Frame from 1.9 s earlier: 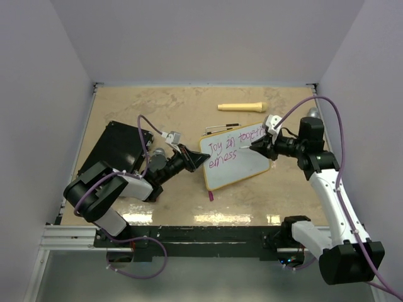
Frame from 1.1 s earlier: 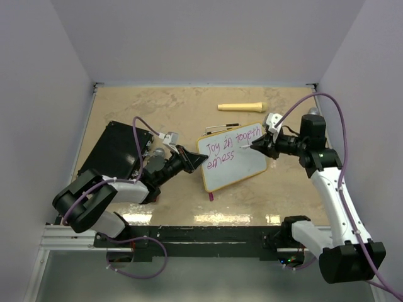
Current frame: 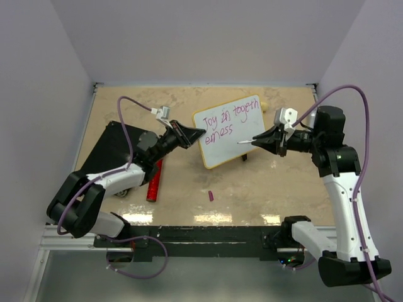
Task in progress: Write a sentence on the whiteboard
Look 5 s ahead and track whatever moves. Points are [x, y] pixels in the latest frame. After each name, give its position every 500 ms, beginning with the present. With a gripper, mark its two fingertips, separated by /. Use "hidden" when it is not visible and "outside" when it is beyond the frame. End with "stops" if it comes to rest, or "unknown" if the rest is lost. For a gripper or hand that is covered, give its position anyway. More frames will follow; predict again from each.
yellow-framed whiteboard: [230, 131] [227, 132] [229, 142] [232, 154] [228, 159] [230, 164] [230, 164] [230, 163] [229, 162] [229, 155] [228, 156]
white marker pen: [253, 141] [251, 147] [251, 149] [252, 150] [252, 152] [251, 154] [251, 157] [250, 156] [251, 154] [251, 143] [250, 155]
robot's left gripper: [204, 130]/[204, 130] [201, 127]/[201, 127] [198, 132]/[198, 132] [201, 154]/[201, 154] [203, 157]/[203, 157] [205, 160]/[206, 160] [203, 162]/[204, 162] [203, 161]/[203, 161] [202, 160]/[203, 160] [204, 153]/[205, 153] [204, 153]/[204, 153]
robot's right gripper: [253, 140]/[254, 138] [251, 146]/[251, 144] [251, 150]/[251, 148] [252, 148]/[252, 146] [251, 152]/[251, 150] [250, 154]/[250, 152] [250, 155]/[251, 153] [249, 155]/[249, 153] [249, 153]/[250, 151] [250, 142]/[250, 140] [248, 155]/[249, 153]

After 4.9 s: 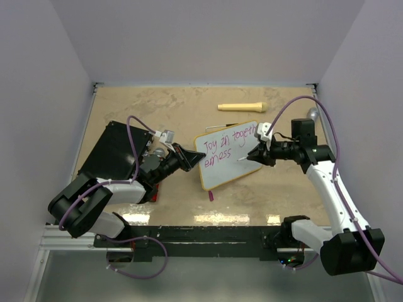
robot's right gripper: [248, 156]/[248, 154] [249, 147]/[250, 145] [248, 151]/[249, 149] [248, 153]/[248, 151] [247, 153]/[248, 151] [248, 151]/[249, 149] [246, 150]/[247, 148] stops

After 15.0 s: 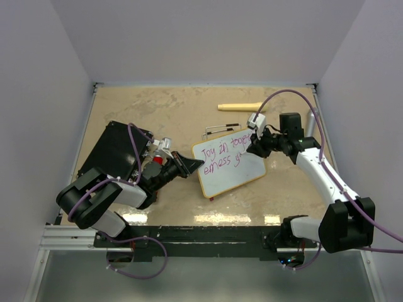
white marker pen: [249, 150] [250, 154] [250, 151] [252, 147] [253, 148] [253, 149] [252, 150] [252, 151] [256, 146] stops
robot's right gripper: [248, 149]/[249, 147] [249, 152]/[250, 151] [247, 149]/[248, 148] [252, 147]/[253, 146] [251, 150]/[252, 149] [253, 148]/[254, 146] [253, 151]/[254, 149] [251, 149]/[252, 148] [256, 144]/[258, 142] [257, 142]/[258, 141] [257, 148]/[258, 147]

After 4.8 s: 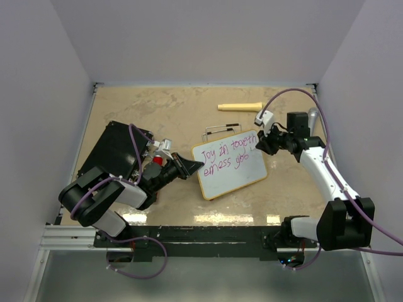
yellow-framed whiteboard: [229, 165] [229, 165] [229, 165] [229, 165] [229, 165] [229, 165] [229, 165] [229, 165] [229, 162] [228, 153] [228, 138]
robot's left gripper: [203, 163]/[203, 163] [203, 163]/[203, 163] [203, 163]/[203, 163] [203, 163]/[203, 163] [203, 163]/[203, 163] [203, 163]/[203, 163] [203, 163]/[203, 163] [203, 163]/[203, 163] [203, 161]/[203, 161] [203, 152]/[203, 152] [201, 133]/[201, 133]

